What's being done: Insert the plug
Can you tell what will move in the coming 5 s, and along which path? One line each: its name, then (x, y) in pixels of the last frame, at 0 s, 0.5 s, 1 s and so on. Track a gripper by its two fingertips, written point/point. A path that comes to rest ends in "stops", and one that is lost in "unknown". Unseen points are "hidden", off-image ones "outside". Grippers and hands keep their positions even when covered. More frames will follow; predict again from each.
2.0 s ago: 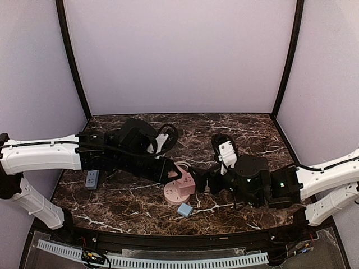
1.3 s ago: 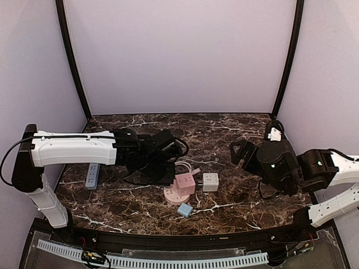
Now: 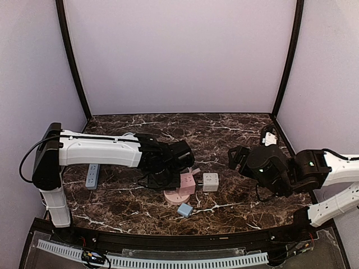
robot's right gripper: (230, 151)/(252, 160) (229, 152)/(251, 161) (228, 152)/(251, 161) (228, 153)/(251, 161) (228, 153)/(251, 161) (228, 153)/(250, 162) (227, 153)/(250, 162) (225, 155)/(249, 163) stops

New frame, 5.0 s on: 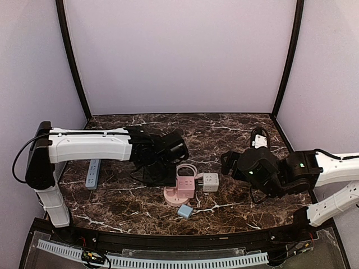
round pink socket base: (177, 196) (177, 196) (177, 196) (177, 196) (177, 196) (177, 196) (177, 196) (176, 185) (175, 170) (174, 156) (174, 154)
pink cube adapter: (186, 187) (186, 187) (186, 187) (186, 187) (186, 187) (186, 187) (186, 186) (185, 175) (183, 160) (181, 146) (181, 144)
small pink plug: (170, 187) (170, 187) (170, 187) (170, 187) (170, 187) (170, 187) (170, 187) (170, 176) (169, 163) (169, 149) (169, 146)
robot's left gripper: (159, 185)/(173, 185) (130, 178)/(146, 177) (110, 176)/(126, 175) (99, 178)/(117, 176) (112, 183)/(129, 184) (128, 189)/(143, 194) (139, 192)/(152, 197) (153, 191)/(165, 195) (158, 178)/(169, 180) (161, 161)/(171, 162) (154, 166)/(166, 167)
robot's right gripper: (222, 156)/(246, 163) (216, 159)/(241, 162) (201, 166)/(225, 161) (181, 191)/(199, 176) (180, 221)/(195, 208) (186, 216)/(199, 208) (181, 204)/(192, 200) (180, 193)/(191, 189) (176, 175)/(186, 172) (172, 157)/(181, 155) (174, 158)/(186, 156)

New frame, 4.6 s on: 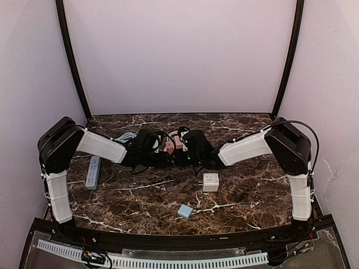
blue power strip: (93, 173) (93, 173) (93, 173) (93, 173) (93, 173) (98, 174) (115, 179) (141, 184) (156, 185) (160, 186) (160, 186)
robot's left gripper: (161, 161)/(171, 162) (147, 168)/(162, 169) (112, 165)/(131, 165) (80, 168)/(97, 164) (86, 174)/(101, 170) (93, 171)/(101, 169) (114, 178)/(123, 177) (141, 181)/(151, 181) (153, 185)/(167, 183) (152, 181)/(171, 182) (159, 170)/(175, 180)
robot's right gripper: (172, 156)/(181, 155) (172, 155)/(185, 152) (174, 160)/(193, 154) (183, 167)/(202, 160) (187, 170)/(206, 162) (188, 170)/(207, 162) (192, 170)/(211, 163) (204, 168)/(224, 163) (218, 171)/(239, 166) (220, 170)/(241, 165) (225, 166)/(245, 162)

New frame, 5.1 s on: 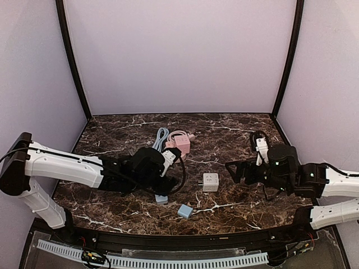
white cube adapter: (210, 182) (210, 182) (210, 182) (210, 182) (211, 182) (211, 182) (207, 182) (200, 175) (189, 173) (181, 174) (179, 172)
robot's left gripper: (164, 169)/(178, 182) (184, 181)/(193, 203) (199, 180)/(204, 202) (203, 170)/(207, 191) (210, 178)/(212, 193) (212, 179)/(213, 191) (208, 181)/(209, 193) (203, 168)/(204, 183) (191, 169)/(193, 185) (184, 168)/(186, 185) (182, 165)/(185, 182)
robot's right gripper: (226, 164)/(246, 161) (231, 165)/(250, 161) (232, 165)/(251, 161) (233, 166)/(252, 162) (233, 166)/(252, 162) (233, 166)/(253, 162) (235, 164)/(253, 161) (219, 168)/(233, 167) (189, 173)/(204, 176) (175, 171)/(191, 178) (171, 170)/(184, 177)

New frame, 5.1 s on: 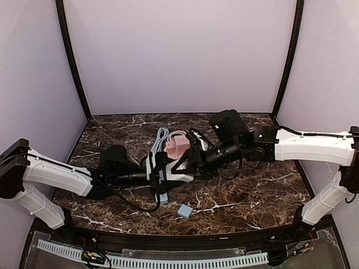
round pink socket base: (175, 155) (175, 155) (175, 155) (175, 155) (175, 155) (175, 155) (175, 155) (175, 155) (177, 155) (182, 155) (186, 155)
pink cube adapter: (182, 145) (182, 145) (182, 145) (182, 145) (182, 145) (182, 145) (182, 145) (182, 145) (184, 144) (188, 144) (192, 143)
small pink plug: (169, 147) (169, 147) (169, 147) (169, 147) (169, 147) (169, 147) (169, 147) (169, 147) (172, 147) (177, 148) (181, 149)
blue power strip: (160, 186) (160, 186) (160, 186) (160, 186) (162, 186) (168, 185) (170, 185) (172, 186) (174, 187) (179, 190) (184, 192)
white cube adapter: (179, 171) (188, 174) (214, 165) (223, 166) (224, 166) (225, 168) (226, 169) (227, 169) (225, 170) (221, 169) (216, 169)
small blue plug: (185, 211) (185, 211) (185, 211) (185, 211) (185, 211) (185, 211) (185, 211) (185, 211) (187, 212) (189, 215) (192, 218)
robot's left gripper: (183, 165)/(185, 183) (175, 165)/(183, 191) (151, 164)/(172, 170) (152, 179)/(167, 180) (157, 180)/(169, 181) (167, 188)/(181, 189) (162, 185)/(183, 187) (165, 183)/(180, 182) (168, 192)/(182, 192) (178, 198)/(196, 201) (175, 198)/(197, 204)
robot's right gripper: (173, 172)/(183, 177) (183, 175)/(193, 177) (211, 166)/(221, 168) (219, 167)/(229, 169) (220, 167)/(230, 169) (222, 170)/(232, 171) (222, 170)/(232, 171) (224, 171)/(234, 172) (224, 173)/(234, 174) (223, 175)/(234, 176) (212, 171)/(224, 172)

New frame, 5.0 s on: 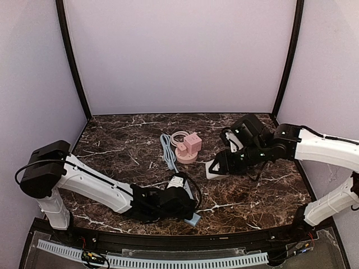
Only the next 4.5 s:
white cube adapter: (216, 169) (198, 172) (187, 175) (186, 180) (187, 182) stops
robot's left gripper: (173, 197)/(195, 203) (145, 164)/(169, 169) (128, 158)/(151, 162) (126, 157)/(150, 161) (128, 158)/(151, 162) stops
robot's right gripper: (210, 171)/(222, 172) (189, 174)/(202, 173) (178, 177)/(191, 175) (180, 183)/(193, 181) (179, 185)/(192, 184) (180, 185)/(193, 184) (180, 184)/(193, 182) (179, 185)/(193, 182) stops

